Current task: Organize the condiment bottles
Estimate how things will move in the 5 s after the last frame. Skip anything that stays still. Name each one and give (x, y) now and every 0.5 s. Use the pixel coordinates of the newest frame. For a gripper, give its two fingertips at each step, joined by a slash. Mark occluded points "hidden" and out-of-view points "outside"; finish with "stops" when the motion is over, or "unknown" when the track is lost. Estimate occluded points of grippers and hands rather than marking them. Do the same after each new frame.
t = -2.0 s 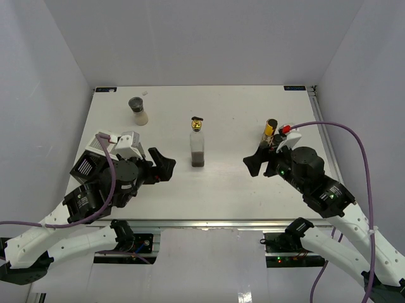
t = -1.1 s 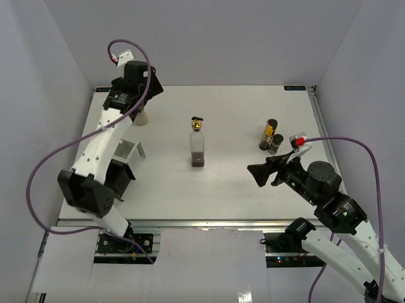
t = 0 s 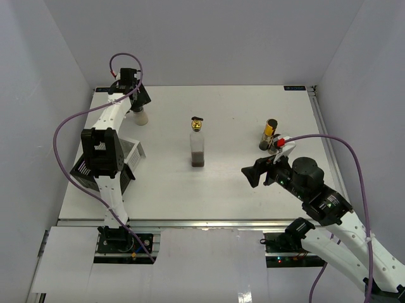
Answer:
silver-lidded shaker jar: (138, 111) (138, 111) (139, 112) (133, 97) (111, 100) (97, 123) (99, 133) (103, 139) stops
robot's left gripper: (129, 111)/(145, 103) (132, 111)/(146, 105) (134, 111)/(146, 106) (128, 100)/(141, 93) (102, 100)/(118, 92) (82, 127)/(96, 116) (90, 133)/(103, 123) (94, 141)/(106, 131) (96, 144)/(108, 135) (94, 146)/(109, 134) (94, 113)/(113, 103)

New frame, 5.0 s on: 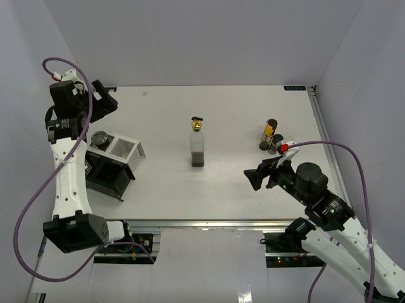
glass bottle with gold spout: (197, 145) (197, 145) (197, 145) (197, 145) (197, 145) (197, 145) (197, 144) (182, 135) (159, 122) hidden (85, 134)
robot's left gripper: (97, 111)/(117, 102) (152, 125)/(170, 128) (169, 136)/(187, 142) (186, 139)/(204, 145) (189, 128)/(208, 132) (191, 126)/(208, 130) (195, 126)/(204, 128) (182, 117)/(191, 117) (134, 98)/(145, 96) (77, 103)/(89, 98) (61, 114)/(71, 109)

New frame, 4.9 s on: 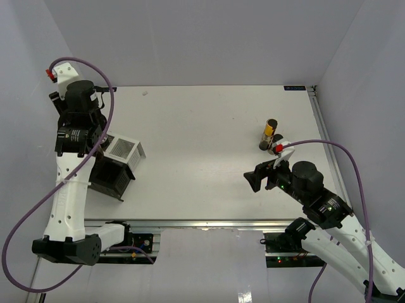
glass bottle with gold spout: (85, 134) hidden hidden hidden hidden hidden hidden hidden (81, 157) stops
robot's left gripper: (63, 109)/(74, 104) (51, 118)/(60, 112) (51, 122)/(60, 115) (54, 130)/(63, 122) (63, 139)/(71, 133) (71, 146)/(79, 140) (66, 148)/(81, 137) (63, 151)/(83, 136) (70, 119)/(93, 106) (116, 115)/(137, 109) (179, 150)/(197, 154)
robot's right gripper: (244, 173)/(262, 163) (243, 174)/(261, 164) (242, 175)/(259, 165) (242, 175)/(259, 165) (241, 177)/(258, 167) (241, 177)/(258, 167) (241, 177)/(258, 167) (241, 177)/(258, 167) (241, 177)/(258, 167) (242, 175)/(259, 166) (250, 136)/(272, 135)

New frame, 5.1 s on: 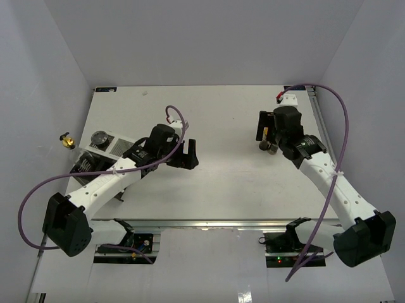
yellow-labelled bottle: (268, 135) (268, 135) (268, 135) (266, 136) (236, 144) (202, 161) (193, 165) stops
robot's left gripper: (179, 158)/(197, 162) (179, 158)/(196, 163) (177, 157)/(195, 161) (175, 156)/(193, 160) (163, 139)/(184, 139) (145, 141)/(167, 139) (145, 143)/(166, 142) (146, 144)/(168, 144) (154, 142)/(174, 144) (175, 149)/(194, 153) (183, 155)/(201, 160)
robot's right gripper: (260, 130)/(282, 131) (265, 129)/(286, 130) (259, 125)/(281, 124) (263, 126)/(273, 125) (236, 134)/(245, 131) (193, 153)/(202, 147) (186, 159)/(194, 153) (181, 159)/(196, 149) (182, 120)/(200, 112) (236, 118)/(256, 115) (235, 124)/(255, 120)

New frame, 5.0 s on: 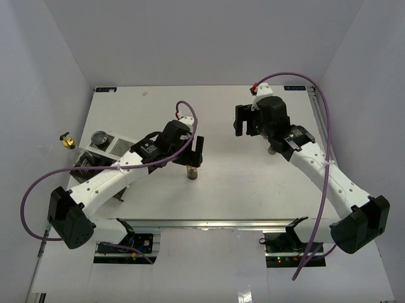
yellow-labelled bottle: (192, 165) (192, 165) (192, 160) (171, 140) (114, 145) (103, 152) (106, 164) (108, 170) (108, 170) (108, 170) hidden
robot's left gripper: (183, 156)/(202, 160) (184, 160)/(201, 164) (190, 160)/(200, 162) (157, 129)/(169, 128) (99, 142)/(110, 136) (98, 155)/(109, 150) (98, 166)/(109, 161) (103, 172)/(117, 165) (92, 154)/(115, 143) (150, 135)/(171, 132) (174, 159)/(194, 160)
robot's right gripper: (235, 124)/(255, 120) (238, 126)/(257, 121) (239, 128)/(258, 123) (240, 128)/(259, 123) (238, 135)/(257, 129) (239, 139)/(258, 133) (239, 140)/(258, 134) (239, 141)/(258, 134) (240, 140)/(258, 134) (260, 136)/(280, 135) (271, 138)/(291, 141)

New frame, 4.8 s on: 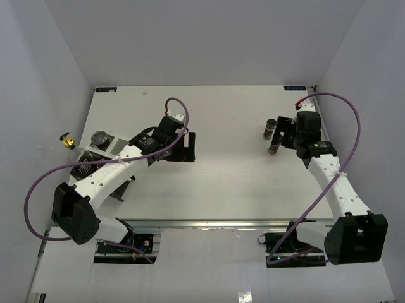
small black-capped spice jar: (275, 144) (275, 144) (252, 147) (227, 150) (200, 156) (194, 158) stops
robot's left gripper: (173, 156)/(193, 157) (175, 162)/(195, 163) (170, 157)/(190, 157) (163, 146)/(184, 145) (149, 146)/(171, 144) (148, 147)/(170, 145) (148, 148)/(170, 146) (153, 145)/(175, 145) (176, 154)/(194, 156) (185, 155)/(201, 158) (190, 155)/(199, 156)
robot's right gripper: (274, 136)/(294, 139) (269, 140)/(287, 143) (273, 137)/(282, 138) (236, 145)/(245, 143) (192, 153)/(200, 148) (189, 156)/(197, 151) (185, 156)/(198, 149) (192, 133)/(208, 126) (257, 115)/(275, 115) (263, 121)/(281, 121) (262, 124)/(280, 125)

